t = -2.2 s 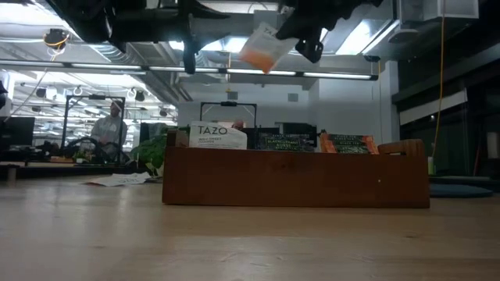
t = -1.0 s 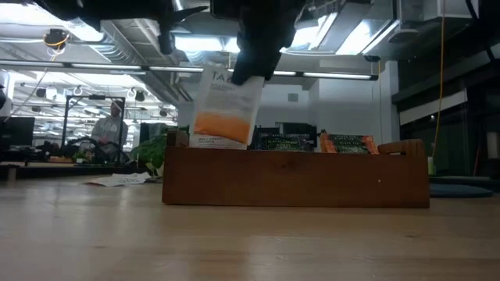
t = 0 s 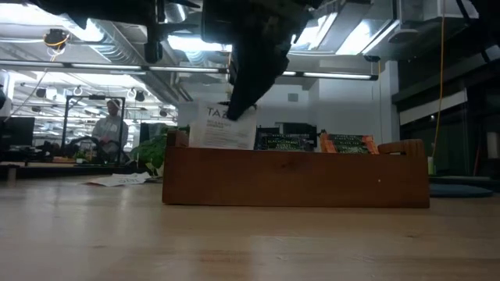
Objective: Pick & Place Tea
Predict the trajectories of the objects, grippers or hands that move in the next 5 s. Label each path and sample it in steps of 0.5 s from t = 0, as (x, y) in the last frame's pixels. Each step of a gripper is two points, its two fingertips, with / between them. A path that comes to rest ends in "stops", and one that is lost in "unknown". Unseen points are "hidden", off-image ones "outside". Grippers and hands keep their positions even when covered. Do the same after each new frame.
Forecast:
white and orange Tazo tea packet: (222, 144) (220, 151) (217, 159) stops
white and orange Tazo tea packet: (114, 180) (114, 180) (114, 180) (114, 180) (114, 180) (114, 180) (131, 179) (147, 178) (163, 177) stops
robot's left gripper: (200, 25)/(201, 9) (200, 26)/(201, 9) (187, 52)/(190, 36) (172, 62)/(176, 46) (134, 114)/(138, 104) (103, 161)/(106, 163) (118, 185)/(122, 185) (170, 194)/(175, 192) (185, 193)/(186, 193) stops
robot's right gripper: (232, 118)/(232, 119) (227, 113)/(228, 118) (255, 83)/(255, 91) (256, 85)/(256, 95) (252, 92)/(253, 100) (244, 90)/(246, 98) (255, 118)/(259, 127) (253, 117)/(258, 127) (256, 129)/(262, 139) (251, 143)/(251, 145) (241, 168)/(238, 161)

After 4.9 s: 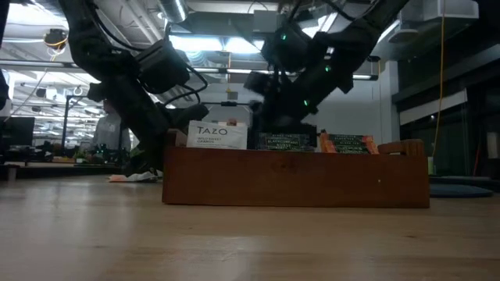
white and orange Tazo tea packet: (166, 177) (168, 177) (170, 177) (170, 177) (177, 171) (225, 127) (219, 108) (223, 92) (218, 80) (214, 69) (205, 69)
robot's left gripper: (186, 193)/(187, 192) (187, 193)/(188, 192) (195, 187)/(196, 186) (199, 184)/(200, 183) (202, 178)/(203, 177) (203, 135)/(204, 134) (203, 90)/(204, 87) (209, 77)/(212, 59) (210, 81)/(212, 63) (213, 74)/(213, 68) (207, 85)/(207, 84)
robot's right gripper: (239, 160)/(236, 155) (234, 162)/(231, 154) (234, 168)/(231, 161) (231, 168)/(230, 165) (231, 158)/(231, 157) (232, 122)/(232, 122) (231, 100)/(231, 100) (238, 84)/(238, 84) (235, 70)/(235, 70) (230, 55)/(230, 55) (236, 59)/(236, 63)

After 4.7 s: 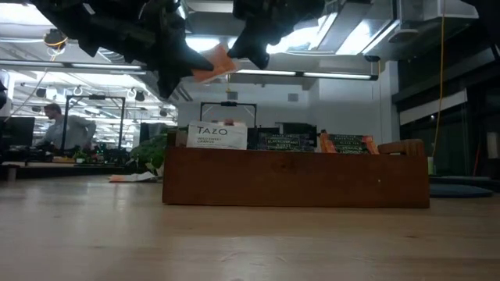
white and orange Tazo tea packet: (212, 64) (200, 72) (189, 62) (189, 33) (194, 19) (196, 13) (202, 16) (211, 25) (225, 45) (238, 61) (241, 85)
robot's left gripper: (213, 71)/(213, 70) (200, 91)/(200, 91) (184, 65)/(184, 65) (190, 33)/(190, 33) (192, 26)/(192, 27) (195, 18)/(195, 19) (194, 16)/(196, 19) (173, 18)/(178, 22) (188, 48)/(191, 41) (186, 40)/(187, 27) (164, 60)/(166, 49)
robot's right gripper: (230, 56)/(230, 57) (243, 49)/(244, 58) (212, 12)/(216, 29) (209, 10)/(213, 26) (209, 8)/(212, 23) (209, 13)/(210, 18) (211, 19)/(211, 19) (219, 26)/(219, 26) (239, 37)/(239, 37) (249, 51)/(249, 51) (250, 70)/(250, 70)

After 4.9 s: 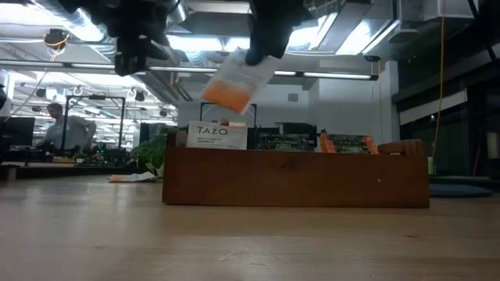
white and orange Tazo tea packet: (241, 80) (241, 99) (236, 110) (225, 139) (220, 162) (220, 162) (220, 162) (220, 162) (220, 162) (219, 158) (217, 157)
wooden tea box: (296, 173) (296, 173) (296, 173) (296, 173) (296, 173) (296, 173) (296, 173) (296, 173) (296, 173) (290, 173) (285, 173)
robot's left gripper: (166, 59)/(168, 47) (162, 58)/(163, 46) (162, 58)/(163, 46) (162, 58)/(163, 46) (162, 58)/(163, 46) (162, 67)/(163, 57) (168, 73)/(169, 63) (178, 73)/(179, 62) (180, 69)/(181, 57) stops
robot's right gripper: (251, 67)/(251, 67) (250, 79)/(250, 79) (243, 92)/(243, 92) (240, 93)/(238, 95) (241, 89)/(240, 93) (243, 49)/(242, 54) (278, 84)/(279, 91) (266, 126)/(266, 126) (263, 136)/(263, 136) (237, 122)/(238, 123) (249, 112)/(250, 113)

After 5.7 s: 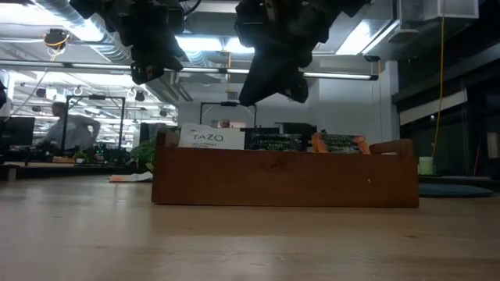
robot's left gripper: (181, 69)/(182, 57) (187, 79)/(189, 70) (205, 82)/(209, 73) (216, 80)/(220, 73) (222, 69)/(223, 66) (222, 68)/(222, 68) stops
robot's right gripper: (242, 104)/(243, 106) (254, 96)/(254, 96) (265, 117)/(272, 122) (257, 145)/(270, 149) (264, 156)/(278, 158) (256, 153)/(269, 159) (262, 157)/(263, 157) (268, 160)/(268, 160) (261, 168)/(261, 168) stops

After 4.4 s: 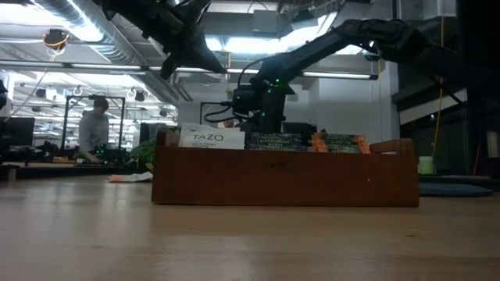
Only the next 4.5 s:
robot's left gripper: (221, 70)/(221, 70) (221, 71)/(221, 70) (221, 71)/(221, 70) (221, 71)/(221, 70) (222, 69)/(222, 69) (231, 85)/(231, 85) (232, 97)/(232, 97) (221, 132)/(221, 132) (193, 149)/(193, 149) (166, 152)/(166, 152)
robot's right gripper: (262, 173)/(262, 173) (262, 170)/(262, 170) (264, 173)/(265, 173) (264, 172)/(264, 172) (260, 150)/(260, 150) (261, 101)/(261, 101) (277, 112)/(277, 113) (288, 125)/(288, 125) (277, 115)/(277, 115) (263, 105)/(264, 105)

